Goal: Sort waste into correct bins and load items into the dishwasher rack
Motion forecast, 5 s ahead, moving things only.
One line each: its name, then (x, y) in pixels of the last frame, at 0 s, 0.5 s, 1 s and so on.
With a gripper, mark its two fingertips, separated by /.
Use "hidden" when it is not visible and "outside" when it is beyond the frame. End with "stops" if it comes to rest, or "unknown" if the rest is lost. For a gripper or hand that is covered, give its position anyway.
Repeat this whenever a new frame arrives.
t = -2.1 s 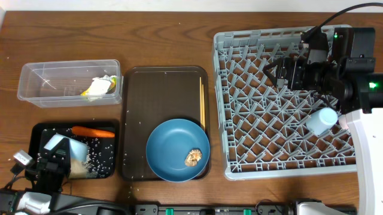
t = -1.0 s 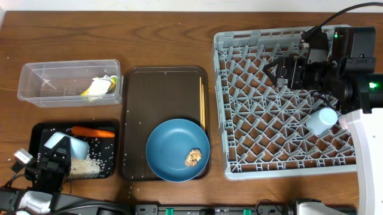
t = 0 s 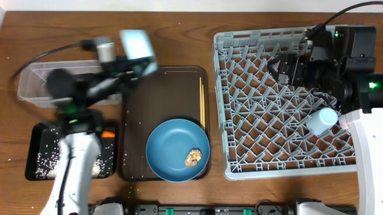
light blue bowl: (139, 53) (195, 75) (238, 98) (247, 113) (256, 121) (254, 121) (251, 125) (246, 124) (243, 124) stops
robot's left gripper: (157, 57)/(158, 57) (236, 79)/(236, 79) (246, 97)/(246, 97) (256, 112)/(256, 112) (265, 122)/(265, 122) (263, 120)/(263, 120) (258, 118)/(264, 119) (238, 117)/(246, 115) (206, 124)/(218, 121) (160, 146)/(175, 142) (154, 148)/(156, 148)
robot's right gripper: (272, 64)/(298, 69) (297, 59)/(324, 73) (300, 65)/(328, 81) (302, 67)/(331, 83) (302, 71)/(331, 86) (301, 73)/(331, 89) (301, 74)/(331, 90) (301, 74)/(331, 90) (301, 75)/(331, 91) (278, 79)/(309, 86) (269, 79)/(299, 82)

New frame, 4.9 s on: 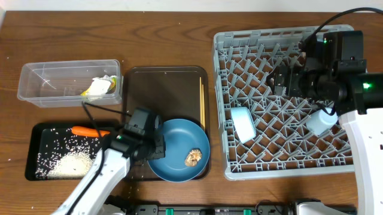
blue plate: (178, 150) (172, 149) (166, 147) (160, 146) (160, 146) (157, 148) (178, 133) (154, 117) (103, 121) (61, 126) (64, 124)
brown mushroom: (193, 158) hidden hidden hidden hidden hidden hidden (139, 116) (102, 129) (71, 142) (69, 150)
robot's left gripper: (157, 149)/(159, 149) (141, 140)/(143, 140) (166, 142)/(176, 144) (179, 159)/(191, 165) (180, 165)/(188, 169) (184, 163)/(185, 163) (197, 144)/(198, 144) (179, 115)/(180, 115) (107, 105)/(108, 105) (65, 113)/(65, 112) (57, 120)/(57, 120)
robot's right gripper: (269, 79)/(299, 82) (269, 79)/(299, 82) (269, 80)/(300, 83) (270, 80)/(301, 83) (270, 81)/(301, 84) (270, 81)/(301, 84) (270, 81)/(301, 85) (269, 82)/(301, 85) (269, 82)/(301, 85) (269, 86)/(301, 90) (269, 87)/(301, 91)

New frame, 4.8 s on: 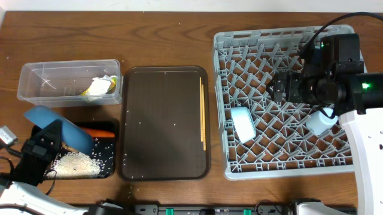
light blue bowl: (243, 124) (243, 124) (243, 124) (243, 124) (243, 124) (243, 124) (243, 124) (242, 124) (237, 123) (231, 122) (230, 122)
blue plate: (59, 130) (70, 115) (143, 43) (180, 46) (217, 49) (246, 52) (243, 57) (237, 57) (229, 58) (222, 58) (220, 65)
robot's left gripper: (58, 121)/(58, 121) (73, 109)/(74, 109) (151, 56)/(152, 56) (227, 46)/(228, 46) (247, 47)/(247, 47) (252, 52)/(253, 52) (248, 54)/(252, 54) (234, 56)/(241, 55) (223, 59)/(233, 58) (234, 65)/(235, 65) (218, 70)/(229, 69)
robot's right gripper: (269, 87)/(301, 91) (269, 87)/(301, 91) (280, 82)/(313, 93) (313, 79)/(343, 98) (313, 82)/(344, 101) (313, 82)/(344, 102) (313, 83)/(344, 102) (313, 84)/(345, 103) stops

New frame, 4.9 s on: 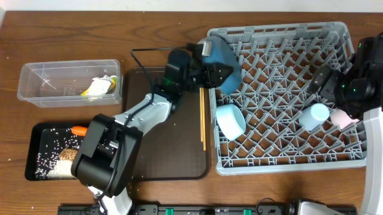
light blue bowl: (230, 122) (230, 122) (230, 122) (230, 122) (230, 122) (230, 122) (230, 122) hidden hidden hidden (246, 121)
grey dishwasher rack: (289, 99) (289, 99) (289, 99) (289, 99) (289, 99) (289, 99) (289, 99) (289, 99) (293, 98) (297, 97) (297, 97)
robot's left gripper: (222, 69)/(232, 69) (196, 76)/(215, 74) (174, 88)/(199, 84) (162, 106)/(169, 105) (159, 107)/(159, 106) (188, 114)/(189, 114) (150, 109)/(164, 102) (128, 113)/(154, 102) stops
robot's right gripper: (314, 84)/(346, 103) (315, 85)/(347, 104) (315, 85)/(347, 103) (279, 84)/(300, 87) (223, 105)/(223, 105) (260, 96)/(261, 96) (214, 99)/(214, 99) (202, 108)/(202, 108) (212, 105)/(212, 105) (201, 106)/(211, 101) (184, 122)/(190, 120)

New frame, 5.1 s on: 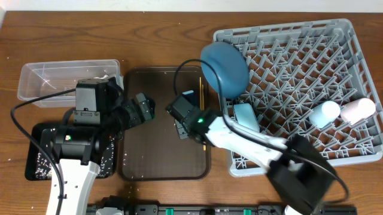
wooden chopstick: (201, 109) (200, 109) (196, 108) (194, 108) (192, 107) (194, 88) (228, 71) (266, 83) (257, 110) stops
robot's right gripper: (185, 124)/(193, 122) (193, 119)/(203, 118) (188, 119)/(197, 118) (193, 120)/(202, 119) (194, 119)/(194, 119) (189, 109)/(189, 109) (244, 80)/(244, 80) (266, 101)/(266, 101) (244, 96)/(255, 93) (187, 116)/(196, 112) (190, 118)/(199, 116)

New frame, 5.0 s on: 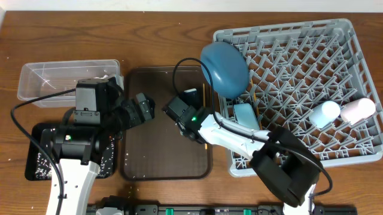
wooden chopstick: (205, 116) (206, 116) (207, 116) (205, 116) (193, 116) (188, 113) (238, 66) (272, 93) (264, 97) (256, 100) (256, 100)
robot's right gripper: (190, 118)/(199, 116) (194, 116)/(203, 114) (196, 116)/(205, 114) (198, 116)/(208, 115) (192, 117)/(194, 117) (188, 113)/(188, 113) (243, 69)/(243, 69) (272, 95)/(272, 95) (252, 90)/(267, 88) (230, 107)/(258, 93) (274, 110)/(313, 96)

